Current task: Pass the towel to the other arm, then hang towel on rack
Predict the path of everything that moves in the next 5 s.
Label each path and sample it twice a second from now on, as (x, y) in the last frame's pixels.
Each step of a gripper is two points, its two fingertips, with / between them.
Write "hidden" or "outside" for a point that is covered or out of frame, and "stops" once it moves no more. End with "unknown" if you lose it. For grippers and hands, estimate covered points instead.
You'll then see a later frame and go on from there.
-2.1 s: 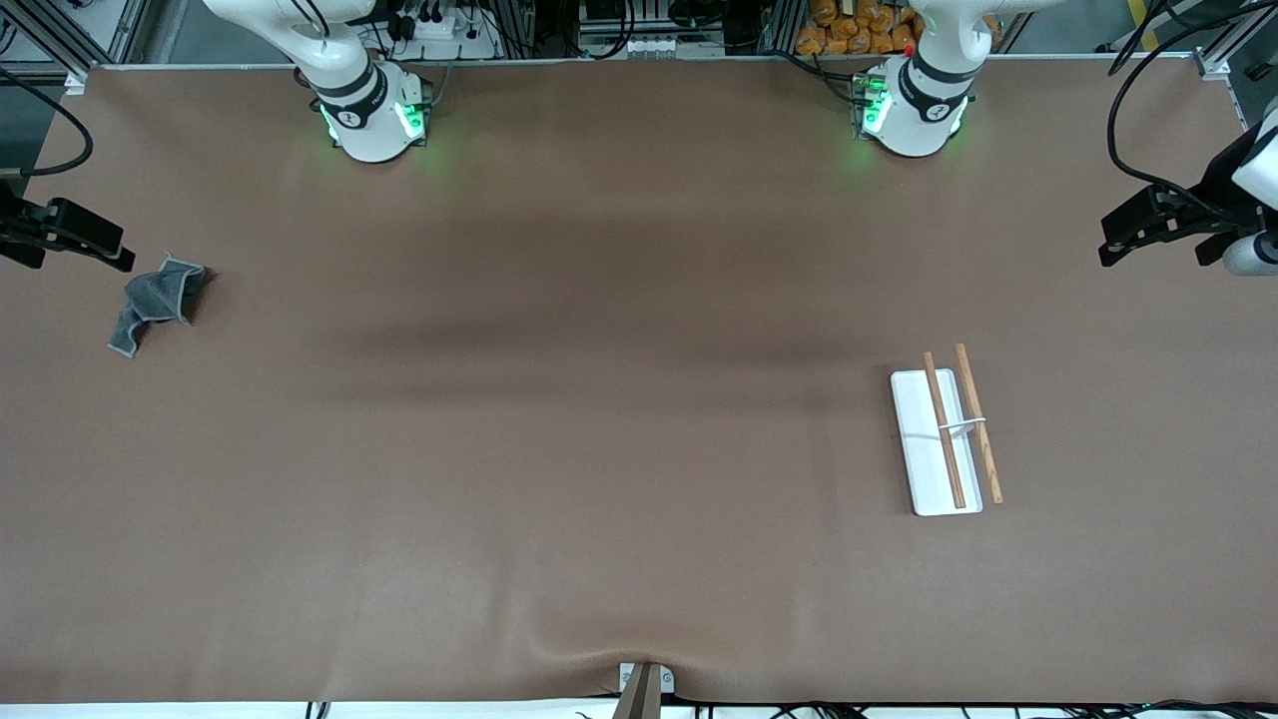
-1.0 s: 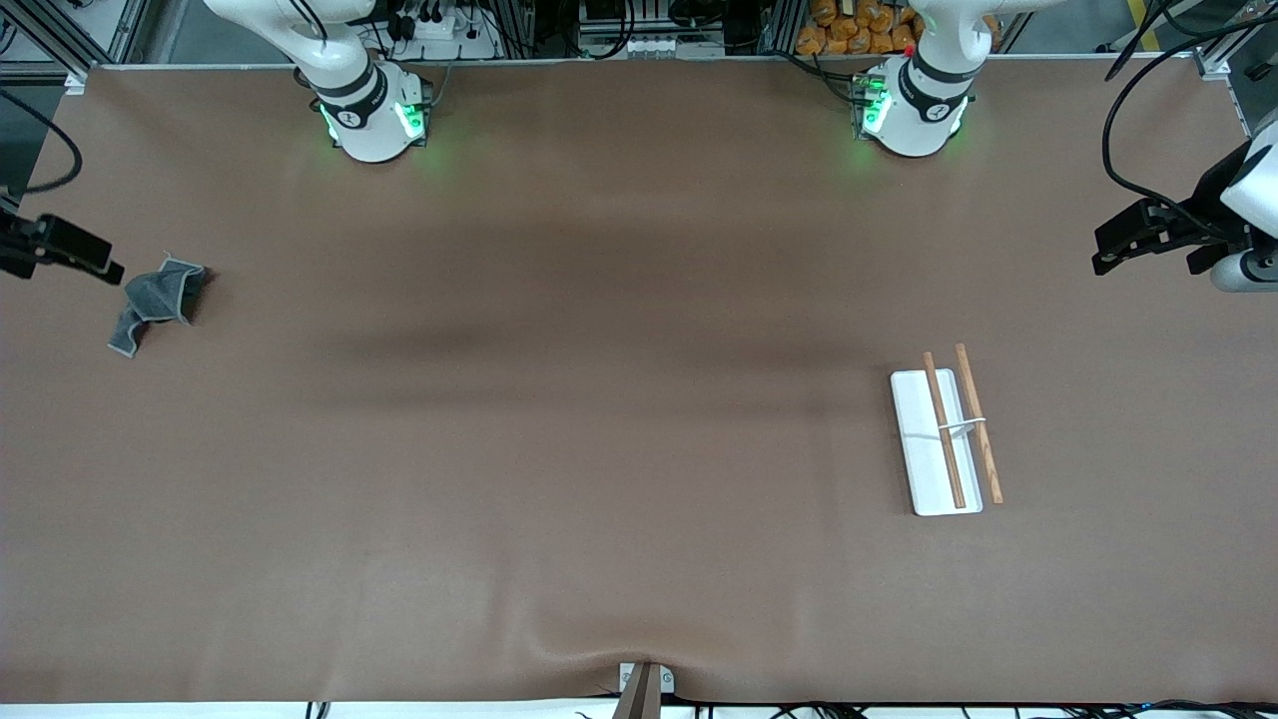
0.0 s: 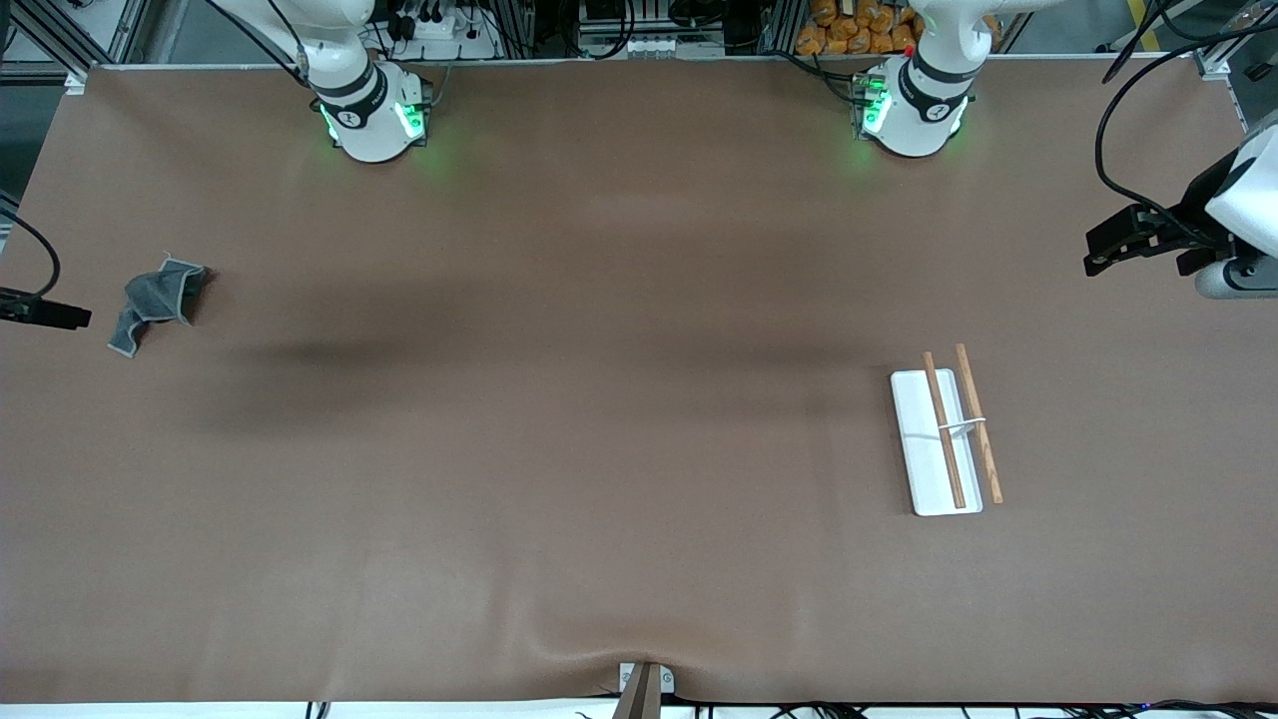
gray and purple towel: (158, 300) (158, 300) (158, 300) (158, 300) (158, 300) (158, 300) (158, 300) (161, 303) (179, 310) (237, 322) (316, 328)
robot's right gripper: (10, 299)/(83, 317) (47, 306)/(113, 322) (96, 307)/(154, 318) (120, 305)/(171, 315) (140, 304)/(179, 310) (156, 303)/(184, 307) (171, 307)/(178, 308) (163, 305)/(164, 305) (141, 298)/(143, 299) (158, 294)/(159, 294) (264, 300)/(265, 300)

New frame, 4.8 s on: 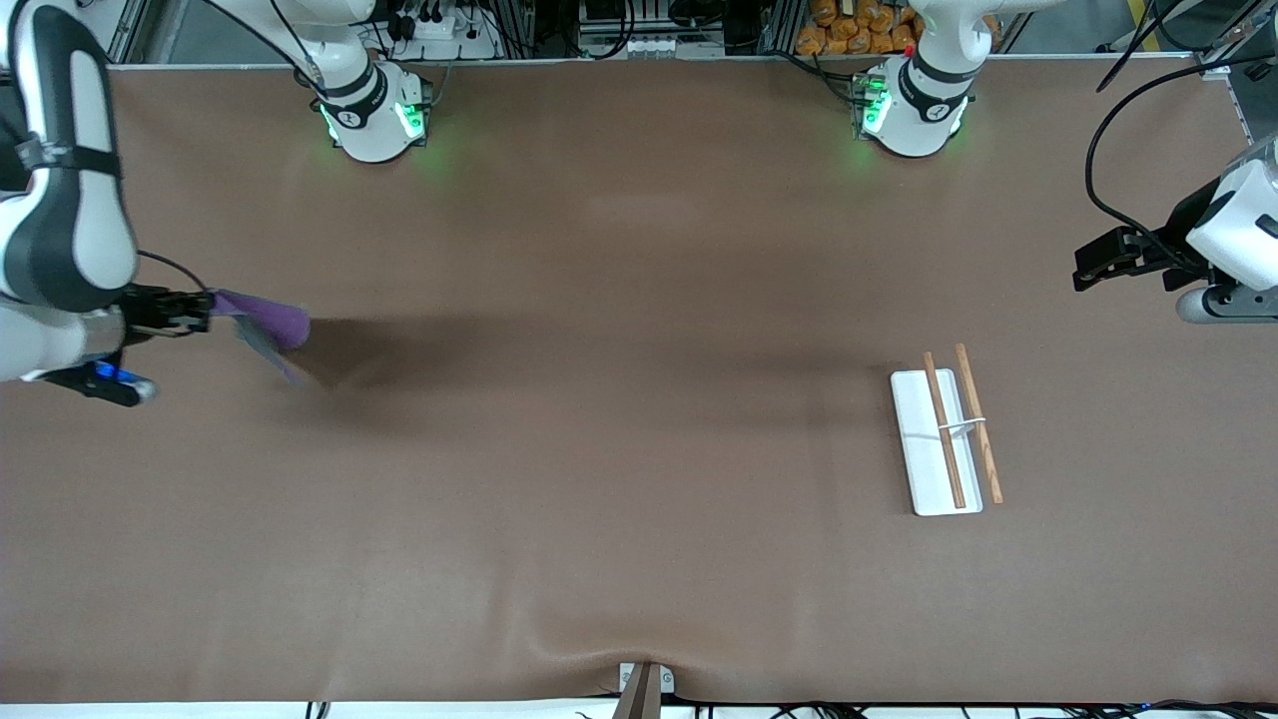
gray and purple towel: (268, 328) (368, 328) (472, 316) (566, 292) (642, 274) (708, 264) (731, 266) (717, 297) (728, 284) (725, 287) (720, 292)
robot's left gripper: (1079, 284)/(1161, 284) (1080, 285)/(1161, 284) (1080, 285)/(1161, 284) (1080, 286)/(1162, 285) (1080, 286)/(1162, 285) (1080, 286)/(1161, 285) (1080, 286)/(1162, 285) (1059, 290)/(1135, 291) (941, 363)/(994, 352) (823, 415)/(864, 389) (752, 393)/(788, 356)
robot's right gripper: (210, 298)/(211, 298) (321, 296)/(322, 297) (429, 269)/(430, 269) (537, 249)/(538, 250) (637, 219)/(637, 219) (700, 224)/(701, 224) (723, 226)/(724, 227) (730, 233)/(731, 234) stops

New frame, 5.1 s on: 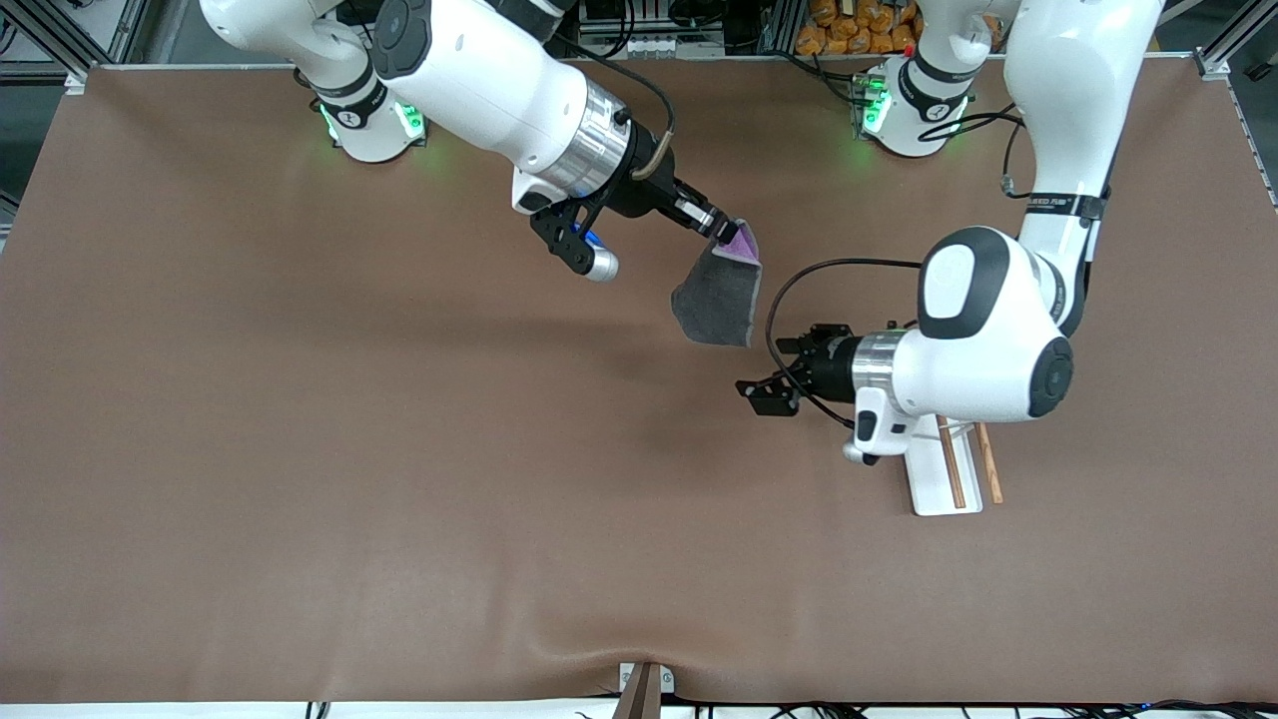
gray and purple towel: (719, 294) (723, 284) (722, 286) (731, 296) (750, 313) (815, 363) (892, 411) (936, 390) (960, 401) (969, 396) (962, 407)
robot's left gripper: (741, 386)/(777, 346) (721, 360)/(748, 327) (720, 349)/(744, 317) (729, 331)/(731, 329) (754, 350)/(755, 348) (844, 385)/(845, 383) (933, 397)/(934, 396) (979, 403)/(979, 402) (998, 396)/(999, 396) (1024, 379)/(1025, 379) (1008, 395)/(1009, 394)
robot's right gripper: (730, 234)/(731, 235) (730, 233)/(731, 234) (730, 233)/(731, 234) (729, 234)/(730, 234) (727, 233)/(731, 235) (684, 216)/(726, 245) (594, 247)/(643, 287) (475, 278)/(527, 318) (354, 299)/(411, 338) (238, 308)/(304, 340) (123, 330)/(196, 349)

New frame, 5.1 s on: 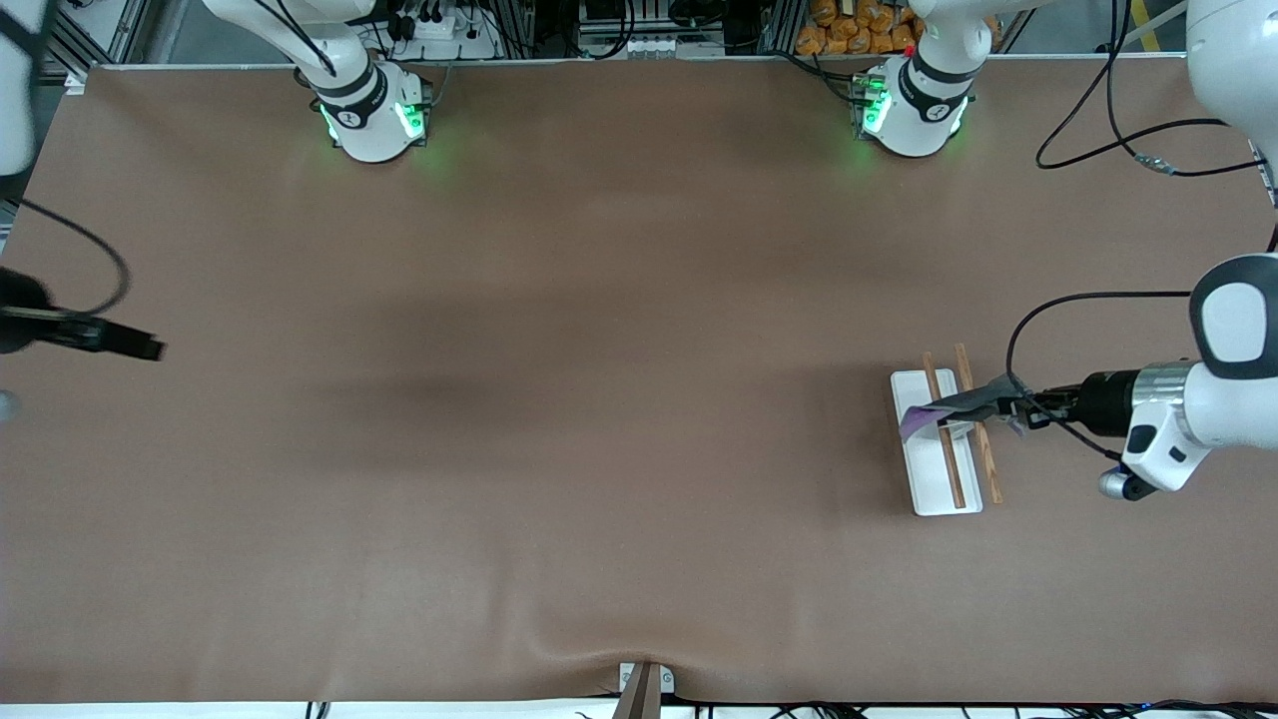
robot's left gripper: (1001, 405)/(1002, 405) (971, 427)/(972, 426) (970, 430)/(974, 428) (963, 439)/(992, 421) (960, 440)/(996, 419) (948, 441)/(985, 420) (922, 445)/(966, 429) (947, 438)/(1001, 426) (1001, 411)/(1065, 399) (1030, 380)/(1103, 370) (1029, 360)/(1104, 351)
robot's right gripper: (83, 335)/(157, 351) (14, 326)/(91, 338) (62, 287)/(136, 299) (49, 303)/(129, 315) (68, 288)/(147, 299) (33, 285)/(116, 297) (26, 285)/(113, 296) stops

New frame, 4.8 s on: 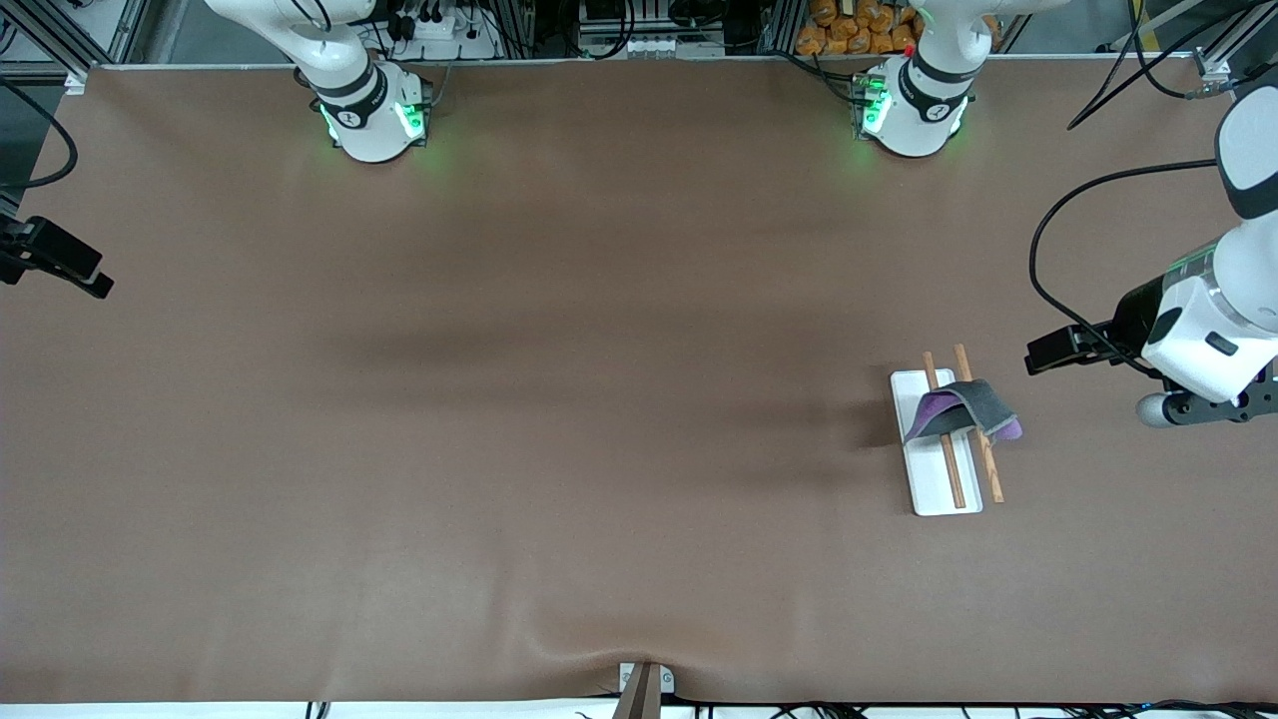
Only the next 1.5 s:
robot's left gripper: (1032, 366)/(1106, 357) (1026, 347)/(1103, 340) (1037, 290)/(1116, 284) (1055, 283)/(1133, 275)

